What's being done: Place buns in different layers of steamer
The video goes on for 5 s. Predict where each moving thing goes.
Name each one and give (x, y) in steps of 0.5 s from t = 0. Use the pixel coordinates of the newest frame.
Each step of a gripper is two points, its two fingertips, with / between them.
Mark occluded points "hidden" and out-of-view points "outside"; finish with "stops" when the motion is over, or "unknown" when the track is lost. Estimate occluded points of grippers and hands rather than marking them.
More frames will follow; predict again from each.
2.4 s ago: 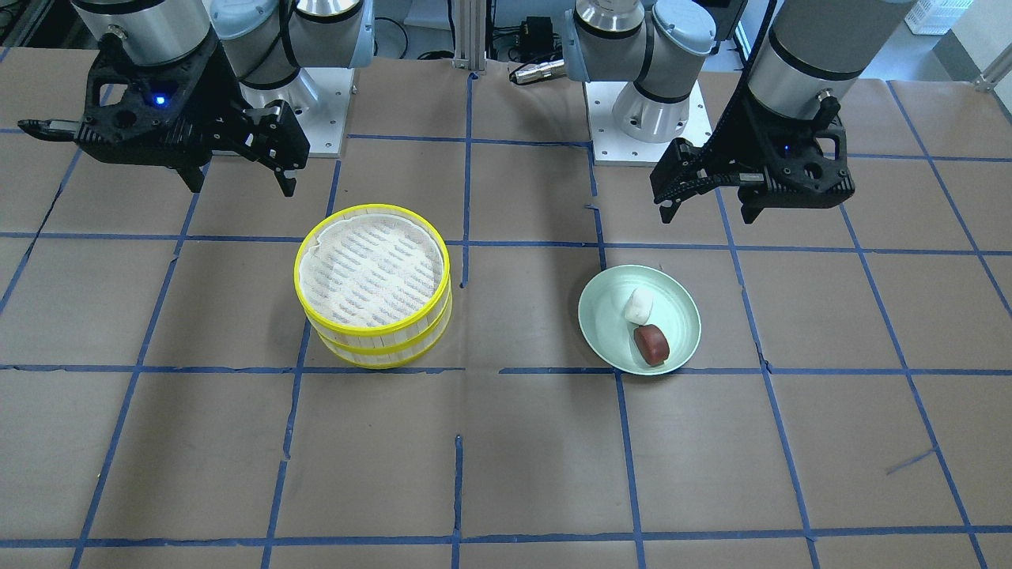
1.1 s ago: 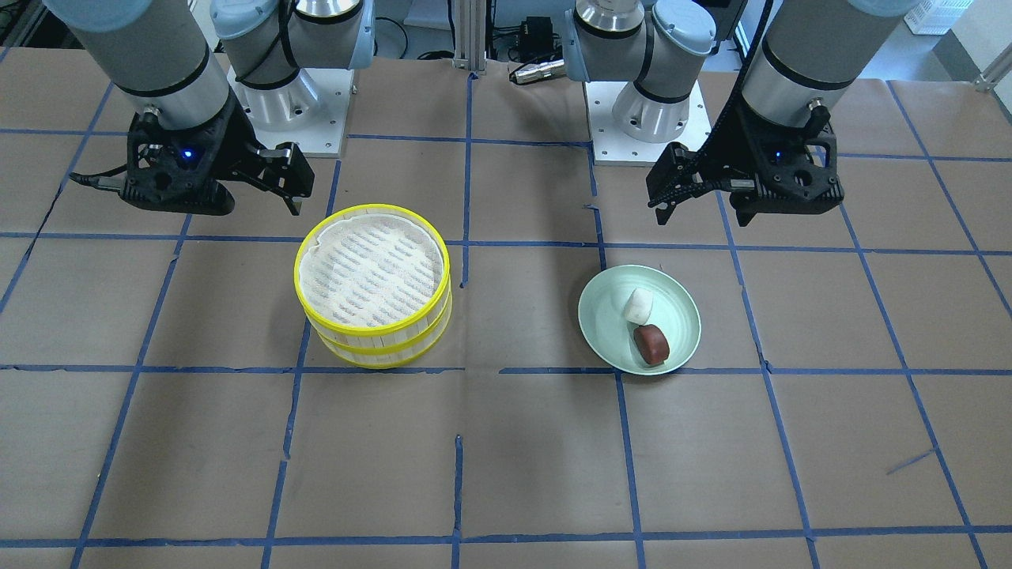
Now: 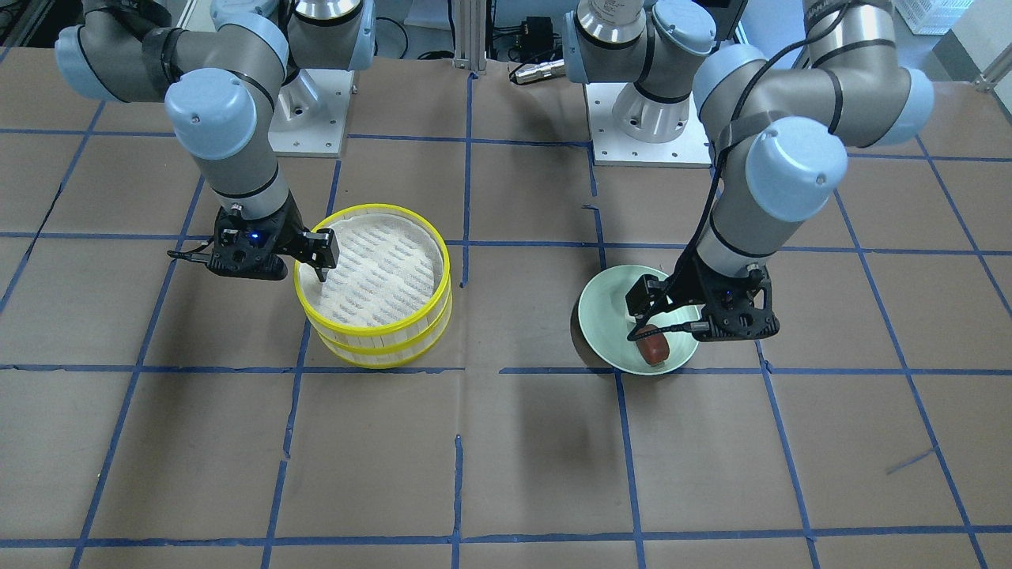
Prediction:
yellow-rimmed steamer layer: (373, 277) (374, 281) (375, 284) (333, 286) (292, 287) (254, 286) (219, 284) (209, 283) (210, 283) (272, 284) (333, 285)
white bun: hidden hidden (637, 303) (637, 310) (636, 317) (582, 312) (507, 302) (443, 313) (384, 333) hidden hidden
robot's left gripper: (701, 320)/(641, 323) (671, 325)/(618, 332) (653, 314)/(605, 320) (635, 313)/(610, 316) (630, 319)/(628, 320) (627, 305)/(626, 305) (520, 290)/(518, 290) (412, 301)/(411, 302) (408, 293)/(380, 299) (508, 335)/(442, 329) (686, 373)/(624, 364)
robot's right gripper: (324, 280)/(272, 276) (306, 282)/(295, 282) (304, 281)/(298, 281) (299, 281)/(293, 281) (235, 281)/(228, 280) (149, 277)/(142, 276) (133, 276)/(127, 276) (134, 276)/(128, 276) (135, 275)/(129, 275) (151, 277)/(145, 277) (246, 284)/(240, 284)

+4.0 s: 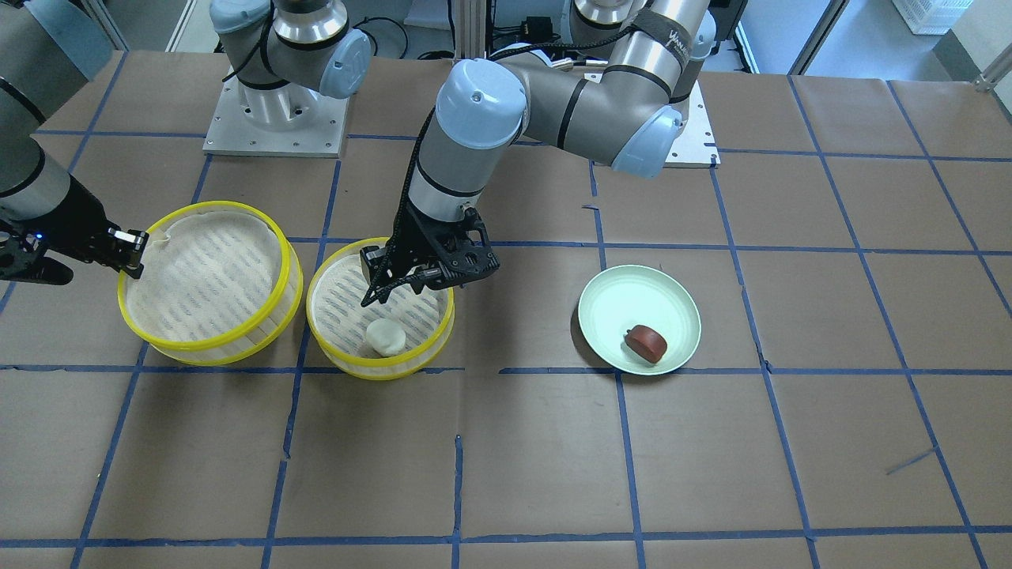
yellow-rimmed steamer layer: (210, 283) (272, 284) (333, 285) (370, 286) stops
brown bun: (645, 341) (645, 341) (645, 341) (646, 343) (649, 345) (650, 347) (649, 349) (647, 355) (627, 348) (556, 335) (465, 326)
robot's left gripper: (408, 293)/(380, 299) (508, 335)/(442, 329) (686, 373)/(624, 364) (676, 353)/(621, 352) (663, 345)/(613, 349) (669, 345)/(618, 351) (655, 346)/(624, 351) (647, 355)/(641, 356) (647, 346)/(642, 347) (543, 323)/(538, 324) (395, 272)/(390, 273)
robot's right gripper: (135, 275)/(129, 275) (151, 277)/(145, 277) (246, 284)/(240, 284) (305, 292)/(299, 292) (302, 291)/(296, 291) (302, 289)/(296, 289) (302, 285)/(295, 285) (301, 283)/(293, 283) (312, 278)/(254, 278) (296, 221)/(217, 221) (289, 168)/(203, 168)

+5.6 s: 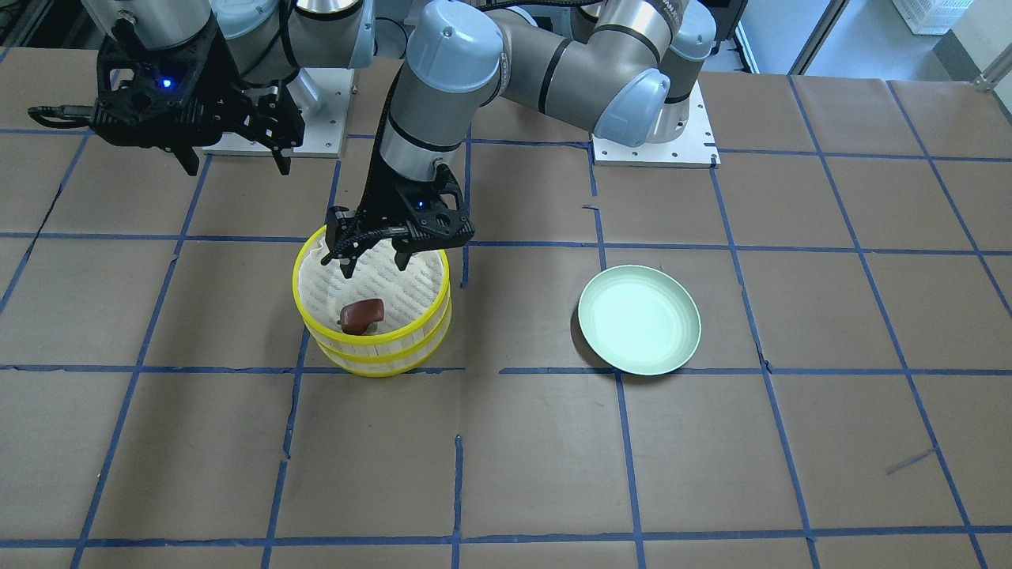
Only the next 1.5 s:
brown bun: (361, 315) (354, 301) stops
robot's left gripper: (393, 268)/(347, 273) (480, 300)/(412, 296) (673, 297)/(607, 289) (759, 227)/(690, 224)

